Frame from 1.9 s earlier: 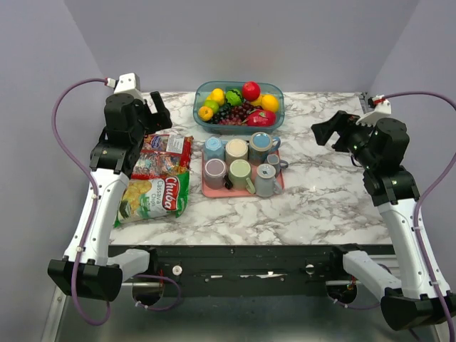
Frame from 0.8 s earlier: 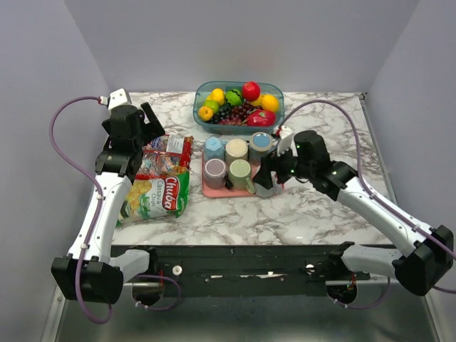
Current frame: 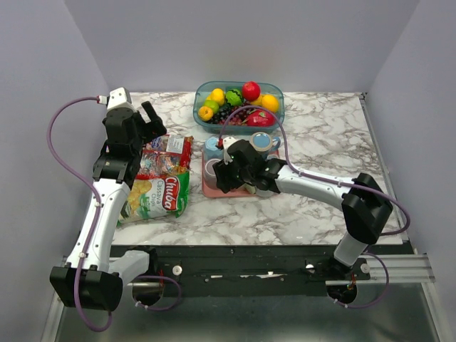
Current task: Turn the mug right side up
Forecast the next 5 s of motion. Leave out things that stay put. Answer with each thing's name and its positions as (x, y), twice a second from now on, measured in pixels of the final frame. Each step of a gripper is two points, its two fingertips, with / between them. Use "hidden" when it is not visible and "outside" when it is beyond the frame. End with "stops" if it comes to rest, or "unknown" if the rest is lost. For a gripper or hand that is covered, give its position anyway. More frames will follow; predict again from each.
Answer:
mauve mug with black handle: (215, 174) (215, 173) (214, 173) (214, 173) (213, 163) (211, 132) (214, 93) stops
robot's left gripper: (135, 128)/(160, 119) (136, 128)/(160, 119) (136, 128)/(161, 119) (136, 128)/(160, 119) (137, 129)/(161, 121) (148, 119)/(173, 122) (187, 122)/(195, 133) (220, 121)/(215, 123) (220, 118)/(217, 120) (220, 119)/(219, 119) (222, 117)/(221, 118)
robot's right gripper: (217, 185)/(230, 177) (214, 185)/(228, 176) (218, 185)/(226, 180) (222, 183)/(225, 181) (223, 182)/(225, 180) (218, 150)/(221, 148) (222, 105)/(224, 103) (217, 110)/(219, 109) (215, 114)/(217, 113) stops

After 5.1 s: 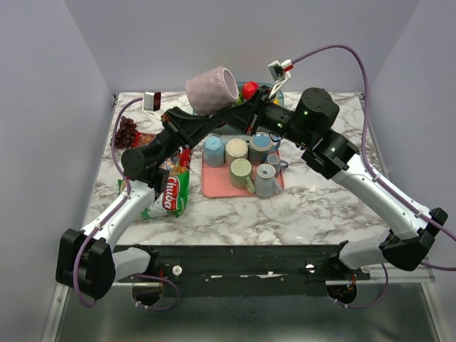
mauve mug with black handle: (212, 90) (222, 97) (227, 108) (223, 127) (258, 136) (287, 141) (316, 146) stops
robot's left gripper: (222, 117)/(221, 118) (227, 121)/(227, 122) (218, 124)/(220, 124) (208, 140)/(211, 141) (266, 143)/(269, 144) (309, 149)/(312, 150) (306, 153)/(310, 154) (306, 149)/(320, 152) (295, 140)/(317, 146) (233, 140)/(259, 144) (177, 142)/(204, 140)
robot's right gripper: (215, 115)/(217, 114) (216, 124)/(226, 120) (223, 136)/(239, 134) (238, 137)/(256, 137) (303, 126)/(327, 133) (323, 139)/(347, 147) (324, 145)/(348, 153) (324, 147)/(348, 155) (329, 139)/(354, 148) (272, 152)/(296, 149) (238, 182)/(256, 175)

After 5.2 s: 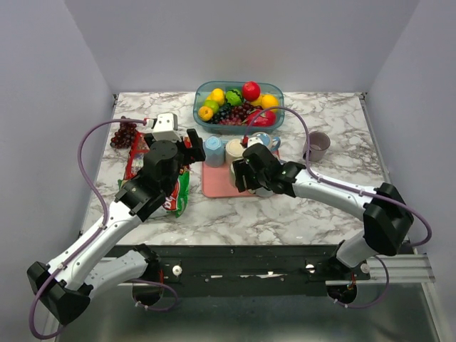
light green mug: (241, 175) (240, 175) (237, 175) (236, 174) (236, 174) (236, 174) (231, 165) (224, 151) (220, 132) (218, 122) (218, 121)
robot's left gripper: (175, 141)/(201, 139) (176, 144)/(202, 142) (175, 145)/(201, 142) (175, 145)/(200, 142) (176, 146)/(201, 143) (176, 146)/(201, 144) (172, 145)/(198, 142) (170, 144)/(195, 142) (200, 149)/(219, 153) (220, 151)/(230, 156) (223, 142)/(225, 149)
robot's right gripper: (237, 183)/(254, 177) (236, 181)/(249, 177) (240, 181)/(243, 180) (240, 181)/(240, 181) (238, 182)/(245, 180) (239, 182)/(242, 181) (239, 179)/(242, 178) (230, 161)/(233, 161) (228, 142)/(230, 141) (225, 138)/(226, 137) (227, 139)/(228, 138)

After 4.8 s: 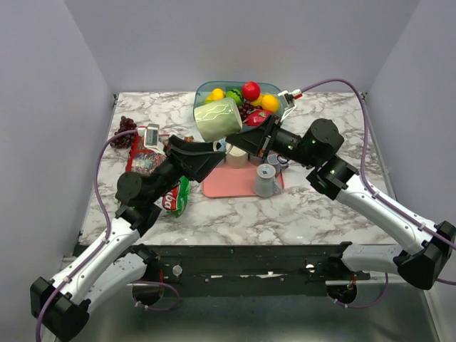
light green mug: (218, 120) (218, 122) (219, 122) (220, 120) (222, 118) (235, 116) (301, 136) (340, 160) hidden hidden hidden
robot's left gripper: (220, 143)/(224, 151) (229, 145)/(230, 149) (232, 148)/(232, 149) (230, 146)/(230, 147) (231, 147)/(231, 147) (239, 138)/(241, 138) (299, 156)/(302, 157) (333, 174)/(335, 176) (322, 181)/(324, 182) (317, 180)/(319, 182) (315, 175)/(324, 182)
robot's right gripper: (227, 138)/(228, 137) (227, 141)/(227, 140) (227, 141)/(228, 141) (227, 143)/(228, 143) (229, 145)/(232, 143) (263, 144)/(279, 146) (324, 138)/(346, 144) (350, 148)/(370, 152) (340, 159)/(361, 163) (338, 160)/(359, 164) (336, 159)/(357, 163)

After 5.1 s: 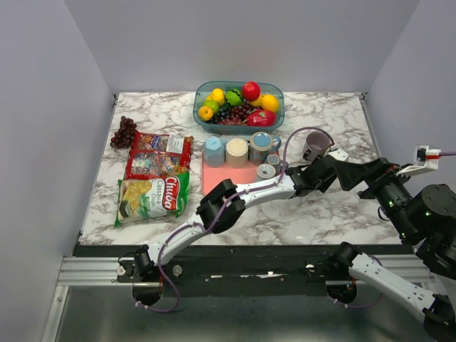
light green mug: hidden (333, 162) (333, 162) hidden hidden hidden (337, 148) stops
pale grey-blue footed mug: (266, 181) (266, 181) (266, 181) (266, 181) (266, 181) (266, 181) (266, 181) (265, 181) (263, 180) (261, 179) (258, 174)
robot's left gripper: (316, 174)/(325, 181) (299, 174)/(318, 188) (262, 176)/(283, 189) (222, 160)/(245, 165) (217, 159)/(240, 163) (217, 161)/(240, 164) (218, 161)/(240, 165) (216, 161)/(239, 165) (210, 157)/(233, 161) (209, 156)/(232, 159) (208, 155)/(231, 158)
robot's right gripper: (335, 159)/(357, 163) (323, 153)/(347, 157) (309, 145)/(334, 155) (316, 165)/(334, 176) (317, 161)/(336, 170) (313, 150)/(331, 157) (314, 144)/(334, 153) (269, 169)/(287, 164) (266, 191)/(276, 186) (266, 189)/(271, 186) (268, 185)/(268, 185)

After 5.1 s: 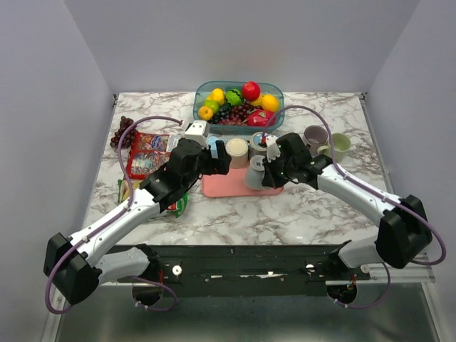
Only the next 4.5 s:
pale grey-blue footed mug: (257, 173) (253, 147) (250, 125) (250, 123) (252, 122) (256, 120) (247, 132) (221, 160) (217, 194) (213, 204)
robot's left gripper: (207, 155)/(230, 157) (218, 158)/(236, 168) (248, 151)/(254, 159) (251, 146)/(252, 148) (251, 140)/(251, 142) (251, 140)/(251, 141) (239, 137)/(241, 137) (213, 163)/(215, 163) (212, 206)/(215, 207) (206, 210)/(209, 210)
robot's right gripper: (265, 182)/(265, 182) (259, 157)/(259, 157) (254, 141)/(254, 141) (253, 141)/(253, 141) (253, 140)/(253, 140) (254, 140)/(254, 140) (253, 149)/(261, 146) (261, 153)/(273, 152) (264, 160)/(277, 160) (267, 166)/(280, 165)

